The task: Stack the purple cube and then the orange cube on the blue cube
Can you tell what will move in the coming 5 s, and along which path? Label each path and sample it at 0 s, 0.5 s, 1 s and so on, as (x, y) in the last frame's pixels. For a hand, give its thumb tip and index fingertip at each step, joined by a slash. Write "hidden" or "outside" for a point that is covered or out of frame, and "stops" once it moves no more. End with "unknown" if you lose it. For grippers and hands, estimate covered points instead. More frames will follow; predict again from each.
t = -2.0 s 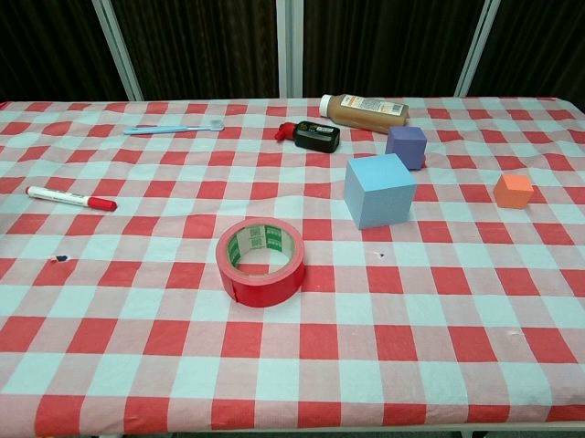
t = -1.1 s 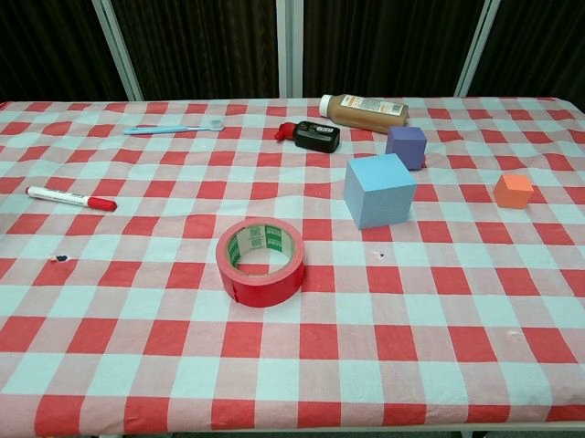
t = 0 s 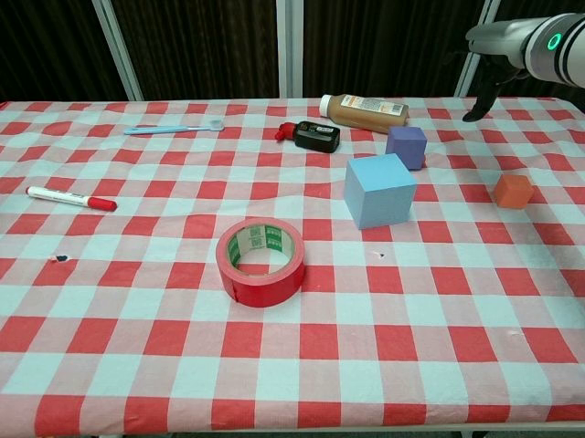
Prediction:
purple cube: (406, 148) (406, 148) (406, 148) (406, 148) (403, 143) (392, 89) (433, 115) (419, 130) (407, 141) (389, 143) (396, 154)
robot hand: (465, 119)/(442, 65) (422, 134)/(413, 100) (419, 141)/(410, 110) (414, 152)/(407, 127) (411, 146)/(404, 124) (404, 93)/(396, 66) (451, 119)/(428, 87) (433, 136)/(417, 102) (420, 147)/(406, 113) (400, 149)/(391, 117) (407, 159)/(395, 127)

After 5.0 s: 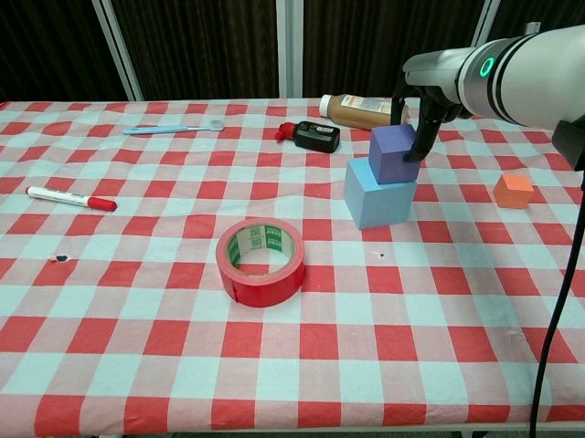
orange cube: (514, 191) (514, 191) (514, 191) (514, 191) (514, 191) (514, 191) (514, 191) (510, 190) (505, 152) (464, 102) (422, 94)
robot hand: (407, 159)/(395, 127) (403, 156)/(389, 117) (403, 144)/(385, 87) (485, 104)/(461, 46) (531, 145)/(511, 103) (525, 189)/(510, 158) (523, 193)/(513, 170) (512, 193)/(505, 175) (505, 158)/(498, 137) (465, 104)/(456, 80) (423, 94)/(413, 70)

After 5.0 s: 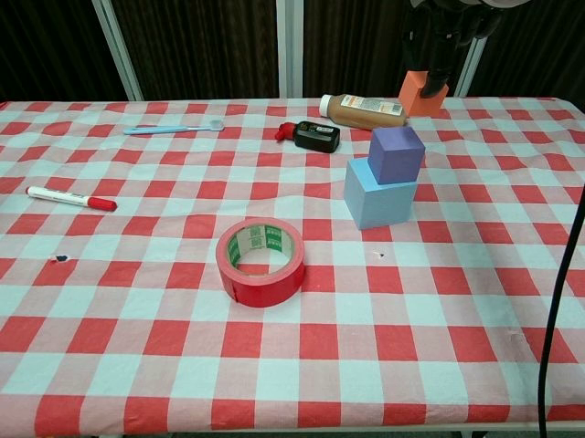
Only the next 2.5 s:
orange cube: (422, 94) (412, 112) (399, 120) stops
robot hand: (423, 94)/(413, 70) (411, 112)/(400, 92) (400, 121)/(388, 100) (401, 126)/(387, 99) (402, 124)/(379, 80) outside

